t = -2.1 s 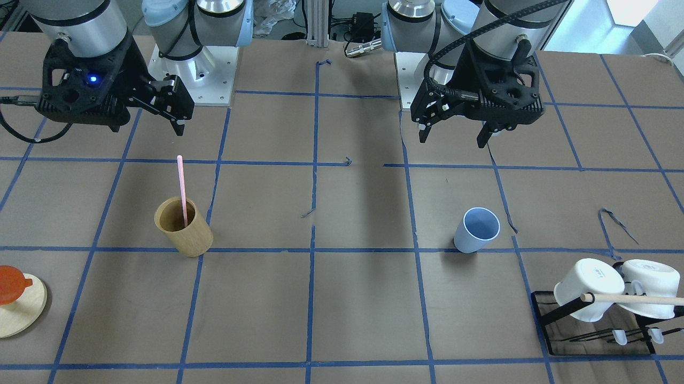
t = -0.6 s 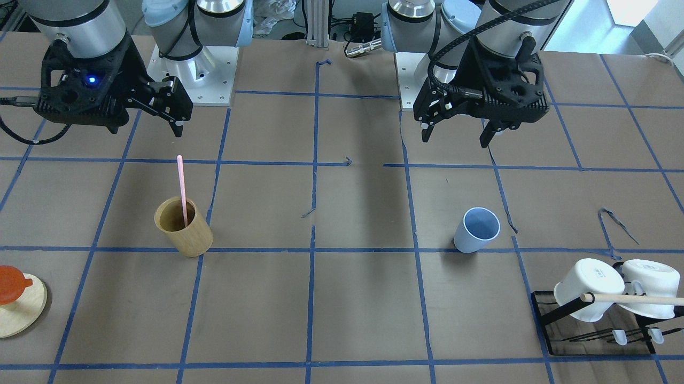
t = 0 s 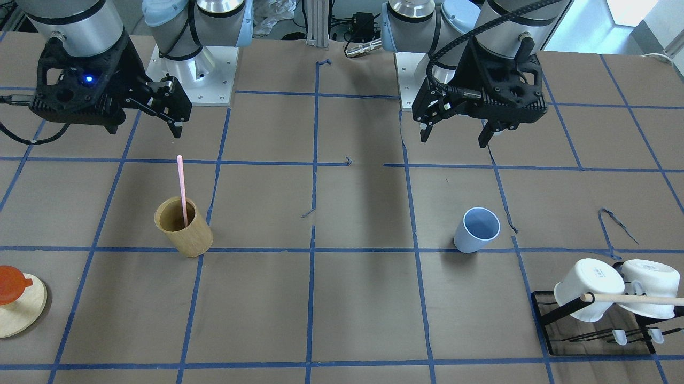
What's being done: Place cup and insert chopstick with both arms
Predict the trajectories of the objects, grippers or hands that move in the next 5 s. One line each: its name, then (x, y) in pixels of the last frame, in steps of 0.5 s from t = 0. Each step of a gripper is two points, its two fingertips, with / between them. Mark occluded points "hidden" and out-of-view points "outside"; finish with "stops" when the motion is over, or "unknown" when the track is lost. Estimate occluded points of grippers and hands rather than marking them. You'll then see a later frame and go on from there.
light blue cup: (477, 229) (477, 229) (477, 229) (477, 229) (477, 229) (476, 229) (476, 229) (475, 228) (449, 226) (409, 223) (370, 221)
robot's left gripper: (478, 144)/(425, 139) (476, 144)/(424, 140) (477, 144)/(424, 140) (477, 145)/(424, 141) (477, 152)/(426, 148) (478, 197)/(435, 196) (471, 212)/(433, 210) (463, 216)/(453, 216) (464, 218)/(462, 218) (429, 220)/(427, 220) (354, 214)/(352, 215)
robot's right gripper: (177, 134)/(118, 130) (180, 133)/(121, 130) (185, 132)/(127, 130) (185, 132)/(127, 130) (185, 133)/(127, 131) (186, 134)/(127, 132) (190, 134)/(132, 133) (189, 137)/(131, 136) (166, 164)/(106, 165) (166, 165)/(112, 163) (179, 168)/(130, 164)

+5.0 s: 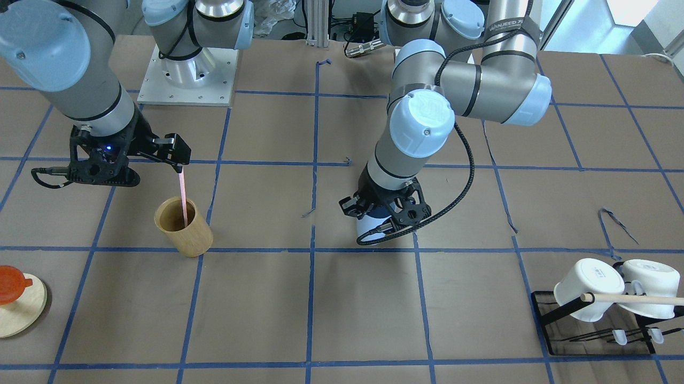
light blue cup: (373, 221) (345, 226) (317, 231) (308, 233) stops
pink chopstick: (184, 199) (184, 199) (184, 199) (184, 199) (184, 199) (181, 199) (179, 199) (196, 184) (218, 164) (244, 152) (283, 165)
robot's left gripper: (361, 215)/(359, 215) (310, 221)/(309, 222) (305, 223)/(298, 227) (318, 225)/(285, 243) (343, 217)/(298, 234) (389, 169)/(336, 173) (464, 146)/(412, 142) (507, 145)/(455, 139) (513, 146)/(461, 145) (505, 145)/(454, 146) (500, 144)/(449, 145)
robot's right gripper: (178, 168)/(129, 164) (188, 170)/(142, 163) (193, 174)/(156, 169) (187, 171)/(169, 168) (191, 169)/(174, 166) (189, 166)/(179, 164) (182, 160)/(178, 159) (171, 132)/(166, 132) (184, 92)/(179, 92) (253, 101)/(249, 100) (304, 118)/(300, 116)

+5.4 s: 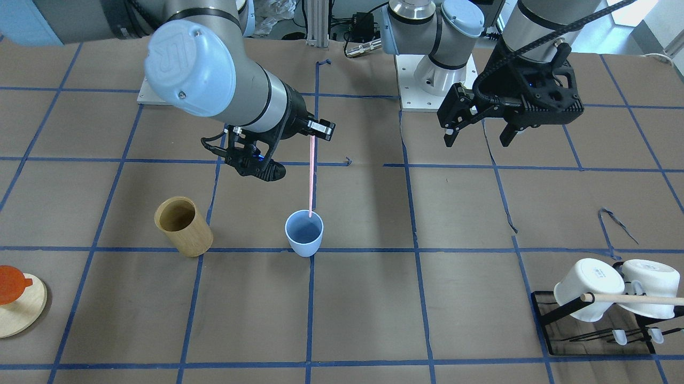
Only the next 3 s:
pink chopstick: (312, 175) (311, 200) (310, 208) stops
robot's right gripper: (318, 129)/(314, 128) (320, 142)/(314, 140) (307, 150)/(266, 135) (236, 140)/(180, 131) (190, 134)/(131, 130) (192, 121)/(137, 117) (194, 121)/(138, 117)

